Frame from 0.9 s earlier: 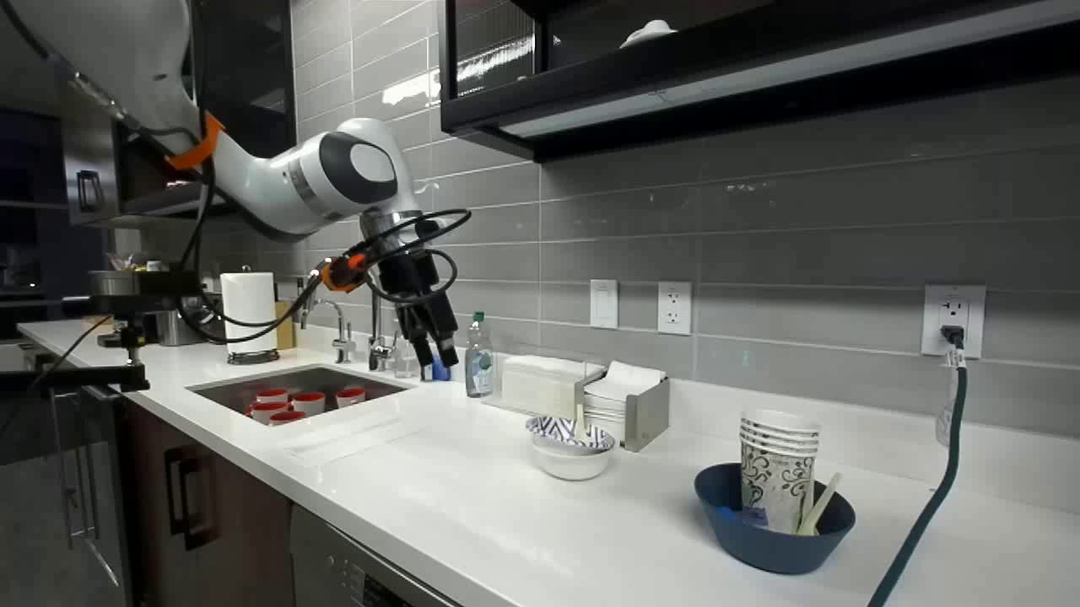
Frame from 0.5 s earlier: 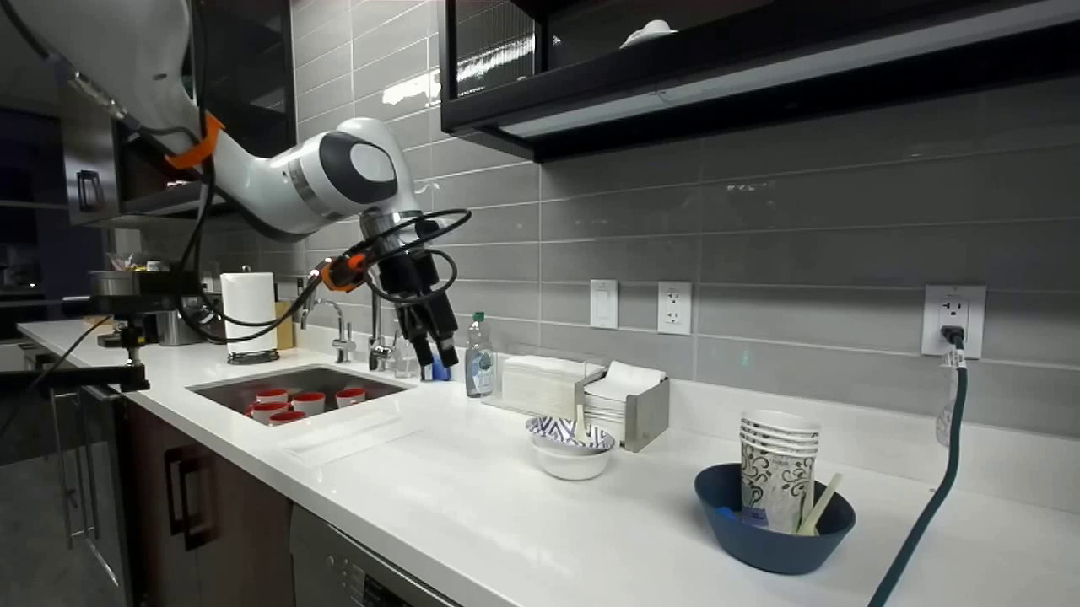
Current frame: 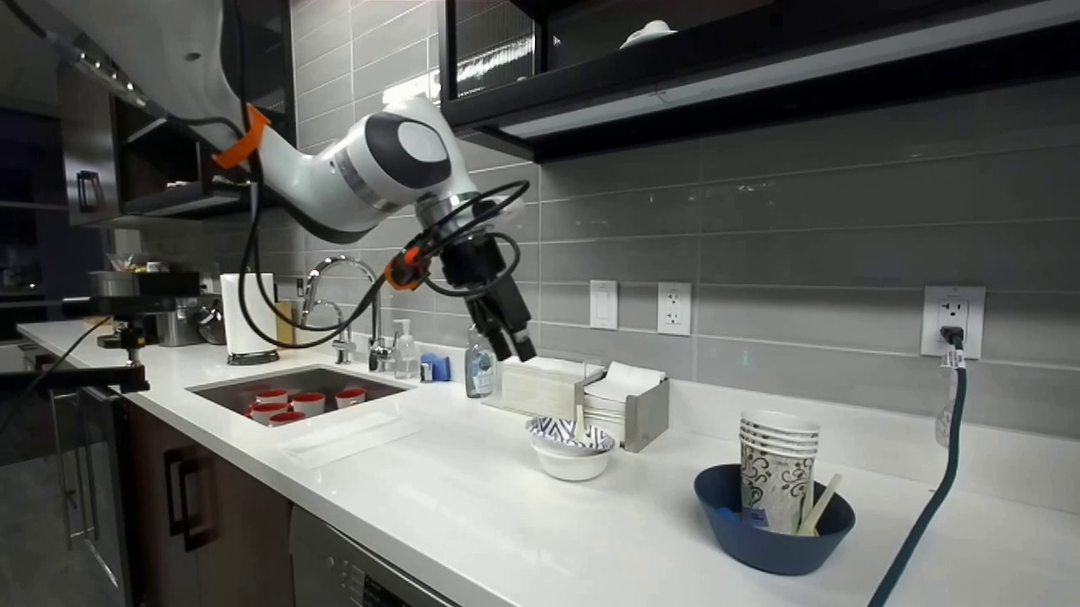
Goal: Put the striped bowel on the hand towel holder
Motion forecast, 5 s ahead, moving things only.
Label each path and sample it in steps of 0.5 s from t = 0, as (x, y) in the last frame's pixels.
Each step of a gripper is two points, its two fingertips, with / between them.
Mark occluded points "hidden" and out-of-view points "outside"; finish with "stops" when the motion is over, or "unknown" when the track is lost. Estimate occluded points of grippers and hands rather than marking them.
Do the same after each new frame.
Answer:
blue and white striped bowl: (570, 447) (570, 447) (570, 447) (570, 447) (570, 447) (570, 447) (570, 447) (569, 445) (567, 438) (566, 409) (570, 398)
gripper: (528, 357)/(506, 357) (638, 392)/(614, 373) (635, 391)/(607, 374) (626, 424)/(590, 408) (642, 441)/(606, 424) (593, 437)/(568, 412) (568, 464)/(549, 435) (571, 478)/(562, 462) (577, 457)/(575, 454) (575, 423)/(574, 420) (574, 415)/(574, 412)

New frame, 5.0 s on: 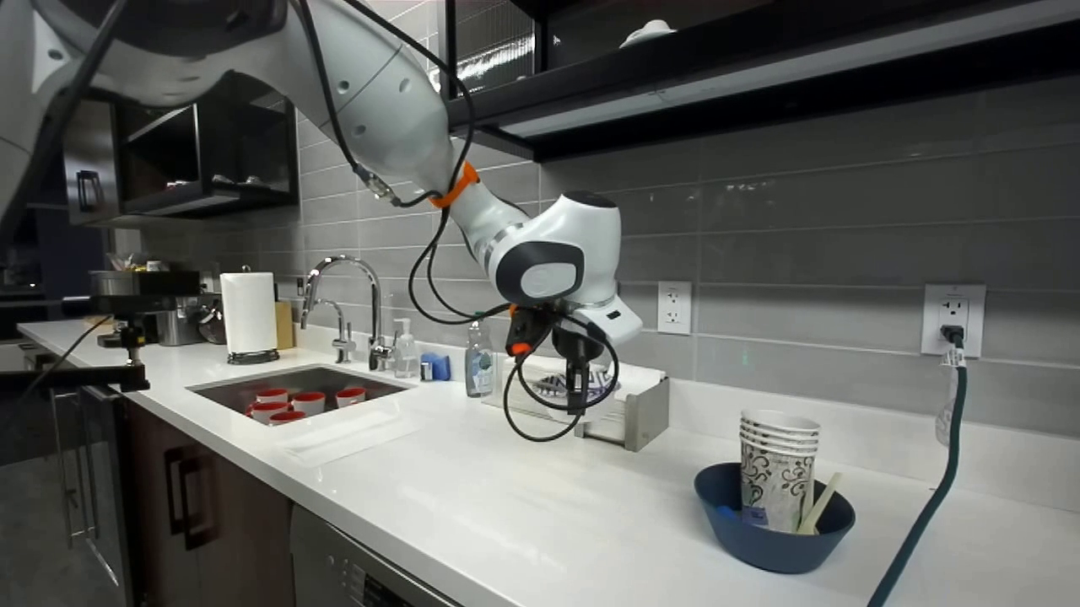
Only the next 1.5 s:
blue and white striped bowl: (570, 398) (593, 386) (616, 374) (634, 364)
gripper: (574, 415)/(574, 412) (594, 372)/(594, 369) (611, 378)/(612, 374) (623, 374)/(629, 355)

